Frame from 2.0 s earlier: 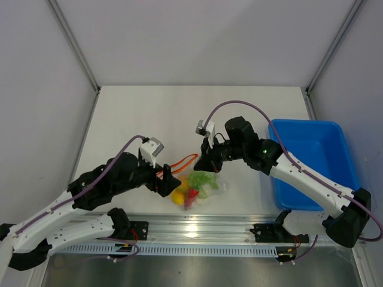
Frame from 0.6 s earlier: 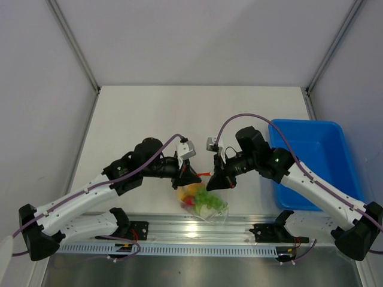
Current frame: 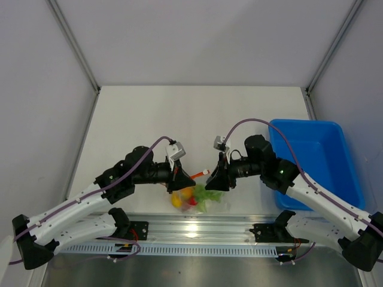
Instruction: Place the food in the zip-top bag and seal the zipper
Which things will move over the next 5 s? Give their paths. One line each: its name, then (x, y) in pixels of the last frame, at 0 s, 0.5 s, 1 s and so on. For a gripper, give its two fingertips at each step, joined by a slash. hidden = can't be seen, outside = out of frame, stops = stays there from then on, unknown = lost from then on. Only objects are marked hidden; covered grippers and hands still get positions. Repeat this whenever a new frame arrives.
clear zip-top bag of food with orange zipper: (195, 192) (194, 193) (191, 194) (191, 194) (189, 195) stops
robot's left gripper: (195, 182)/(195, 182) (196, 183)/(196, 183) (195, 184)/(195, 184) (193, 170)/(198, 184) (204, 170)/(206, 175) (206, 173)/(206, 177) (206, 174)/(207, 176) (205, 175)/(206, 178) (204, 176)/(204, 176) (203, 176)/(203, 176) (198, 176)/(198, 176)
robot's right gripper: (205, 187)/(206, 183) (200, 181)/(200, 180) (201, 182)/(201, 182) (201, 183)/(201, 183) (200, 185)/(200, 185) (200, 185)/(200, 185) (199, 185)/(199, 185) (199, 186)/(199, 186) (198, 185)/(198, 184) (197, 183)/(197, 183) (195, 182)/(195, 182)

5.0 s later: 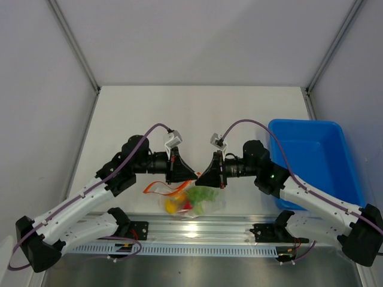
clear zip-top bag of food with orange zipper: (188, 197) (190, 196) (190, 197) (190, 196) (189, 196) (189, 197) (189, 198) (189, 198) (189, 197) (189, 193) (191, 189)
robot's left gripper: (197, 176)/(197, 176) (195, 178)/(195, 178) (195, 180)/(195, 180) (195, 177)/(195, 177) (189, 182)/(189, 182) (190, 183)/(190, 183) (191, 183)/(191, 183) (191, 183)/(191, 183) (191, 183)/(191, 183) (190, 179)/(190, 179) (186, 181)/(186, 181)
robot's right gripper: (195, 182)/(195, 182) (197, 180)/(197, 180) (194, 181)/(194, 181) (198, 174)/(198, 174) (210, 161)/(210, 161) (200, 179)/(200, 174) (196, 183)/(195, 180) (194, 186)/(193, 184) (191, 183)/(191, 183) (197, 173)/(197, 173) (206, 166)/(206, 166)

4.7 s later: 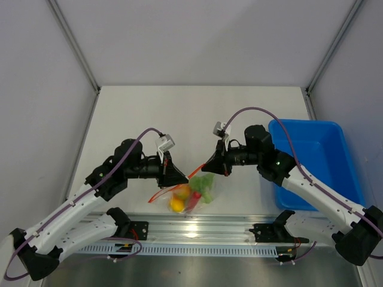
clear zip-top bag of food with orange zipper: (189, 191) (194, 188) (199, 185) (204, 183) (206, 181) (207, 178) (206, 171) (203, 159) (202, 153) stops
robot's left gripper: (188, 180)/(188, 180) (184, 181)/(184, 181) (180, 184)/(180, 184) (175, 187)/(175, 187) (171, 188)/(171, 188) (167, 184)/(174, 190) (160, 173)/(174, 183) (162, 175)/(174, 187) (165, 180)/(175, 190) (167, 179)/(177, 189) (168, 176)/(181, 184)
robot's right gripper: (202, 168)/(202, 168) (210, 164)/(210, 164) (219, 159)/(219, 159) (225, 157)/(225, 157) (227, 155)/(227, 155) (227, 157)/(227, 157) (221, 150)/(221, 150) (213, 130)/(213, 130) (216, 132)/(216, 132) (214, 133)/(224, 136) (218, 127)/(236, 129)

